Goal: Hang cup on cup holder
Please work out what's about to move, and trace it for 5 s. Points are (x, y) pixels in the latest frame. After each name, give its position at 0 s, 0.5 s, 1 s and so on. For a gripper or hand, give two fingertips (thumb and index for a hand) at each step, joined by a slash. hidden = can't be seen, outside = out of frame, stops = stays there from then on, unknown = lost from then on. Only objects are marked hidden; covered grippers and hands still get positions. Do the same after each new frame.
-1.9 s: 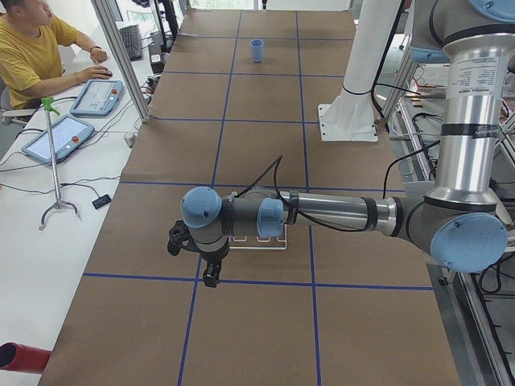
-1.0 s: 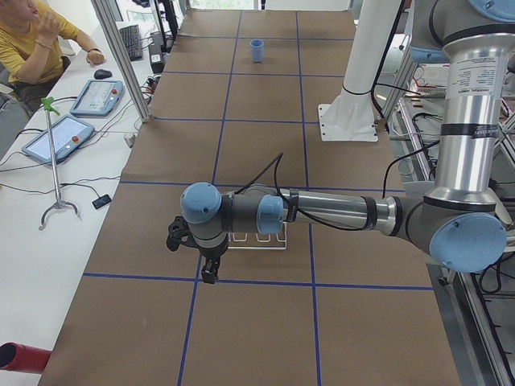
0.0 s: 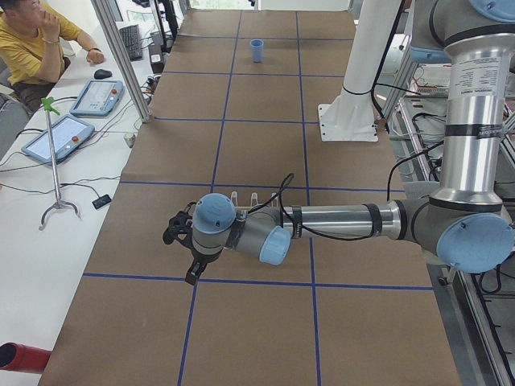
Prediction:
light blue cup: (257, 51) (257, 51) (257, 51) (257, 51) (260, 51) (252, 46) (244, 40) (238, 33) (242, 30) (255, 32) (267, 35)
human hand on the left: (42, 16)/(39, 10) (40, 17)/(34, 11) (38, 17)/(28, 12) (27, 20)/(17, 13) (26, 21)/(17, 15) (26, 21)/(18, 15) (26, 21)/(19, 15) (48, 24)/(50, 22) (75, 35)/(84, 38) (90, 53)/(99, 57) (103, 69)/(112, 73)
robot's left gripper: (195, 277)/(211, 251) (193, 276)/(209, 250) (195, 278)/(211, 252) (196, 279)/(212, 253) (198, 281)/(214, 255) (199, 279)/(215, 253) (186, 244)/(203, 220) (192, 194)/(205, 168) (208, 151)/(219, 127) (223, 112)/(235, 89) (239, 85)/(250, 62)
robot's right gripper: (251, 10)/(249, 6) (248, 24)/(245, 20) (252, 42)/(249, 36) (259, 47)/(255, 40) (257, 47)/(257, 46) (253, 39)/(252, 39) (242, 35)/(241, 35) (234, 31)/(234, 31) (239, 26)/(239, 27) (254, 35)/(254, 36) (264, 40)/(263, 40)

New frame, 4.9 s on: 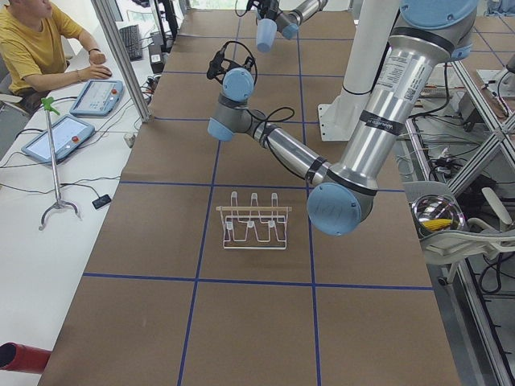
light blue cup: (266, 35) (279, 36) (285, 34) (285, 34) (282, 34) (279, 34) stops
robot's left gripper: (236, 88)/(248, 66) (249, 64)/(254, 40) (257, 60)/(259, 36) (263, 56)/(263, 32) (265, 56)/(265, 32) (267, 57)/(267, 34) (268, 58)/(268, 34) stops
robot's right gripper: (263, 39)/(262, 40) (277, 42)/(277, 43) (284, 41)/(283, 42) (282, 42)/(282, 43) (278, 43)/(277, 44) (274, 43)/(273, 44) stops

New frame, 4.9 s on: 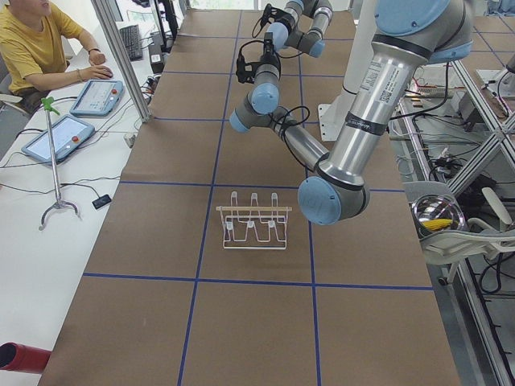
light blue cup: (277, 35) (276, 36) (276, 36) (276, 37) (276, 37) (273, 40) (266, 46) (260, 52) (260, 57) (257, 70) (251, 100)
robot's left gripper: (270, 55)/(270, 36) (270, 54)/(271, 37) (271, 56)/(271, 40) (271, 57)/(271, 40) (271, 57)/(271, 41) (271, 58)/(271, 42) (266, 65)/(267, 49) (254, 66)/(257, 49) (256, 62)/(261, 44) (255, 72)/(260, 56) (248, 100)/(253, 86)
robot's right gripper: (272, 46)/(271, 47) (271, 46)/(270, 47) (272, 41)/(270, 48) (275, 34)/(268, 53) (272, 36)/(265, 55) (249, 44)/(245, 57) (225, 44)/(226, 49) (217, 31)/(219, 29) (222, 18)/(221, 11) (234, 9)/outside (242, 9)/(238, 1)

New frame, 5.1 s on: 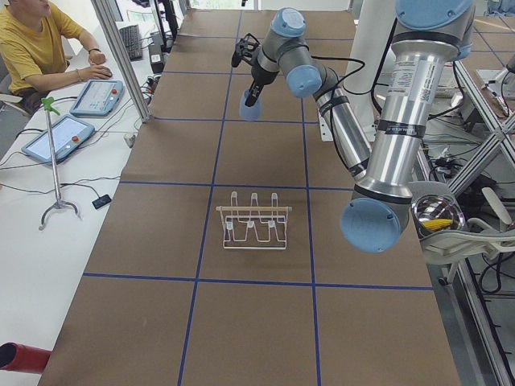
light blue cup: (250, 105) (248, 127) (245, 148) (242, 164) (236, 172) (230, 181) (229, 186) (230, 191) (231, 195) (232, 197) (232, 199)
human hand on the left: (103, 69)/(112, 73) (103, 69)/(112, 73) (102, 69)/(111, 73) (102, 68)/(111, 72) (102, 68)/(111, 72) (102, 68)/(111, 72) (102, 68)/(111, 72) (102, 68)/(111, 72) (102, 68)/(110, 72) (98, 64)/(106, 67) (95, 59)/(101, 62)
robot's left gripper: (248, 105)/(253, 91) (253, 132)/(259, 120) (248, 150)/(253, 138) (230, 163)/(237, 152) (215, 175)/(223, 163) (219, 179)/(227, 167) (222, 185)/(230, 172) (225, 191)/(232, 179) (223, 194)/(230, 181) stops

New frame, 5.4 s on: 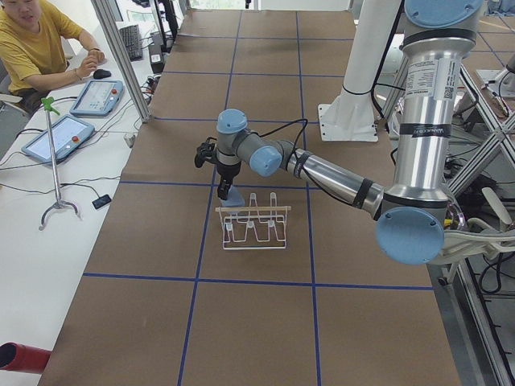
human hand on the left: (93, 56)/(97, 59) (76, 57)/(80, 60) (59, 57)/(63, 61) (39, 66)/(42, 71) (15, 89)/(17, 95) (15, 92)/(17, 98) (27, 83)/(31, 89) (40, 74)/(45, 80) (38, 52)/(43, 54) (32, 27)/(36, 22) (33, 21)/(37, 14)
human hand on the right: (92, 58)/(99, 62) (77, 55)/(82, 59) (62, 51)/(65, 56) (54, 52)/(57, 56) (58, 59)/(64, 62) (61, 61)/(68, 63) (63, 60)/(70, 63) (65, 60)/(71, 62) (71, 59)/(77, 62) (80, 59)/(85, 62) (84, 60)/(89, 63)
robot's left gripper: (224, 199)/(229, 186) (220, 201)/(228, 183) (213, 194)/(224, 176) (192, 217)/(208, 196) (197, 285)/(213, 257) (214, 310)/(226, 279) (217, 301)/(225, 270) (218, 299)/(227, 268) (230, 303)/(238, 272) stops
robot's right gripper: (246, 12)/(243, 4) (246, 12)/(243, 4) (246, 12)/(243, 4) (250, 13)/(248, 5) (253, 11)/(251, 3) stops

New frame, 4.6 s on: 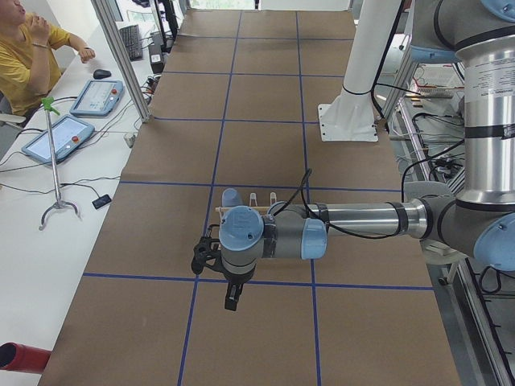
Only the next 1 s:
human hand on the left: (30, 19)/(34, 13) (35, 21)/(39, 15) (40, 23)/(44, 16)

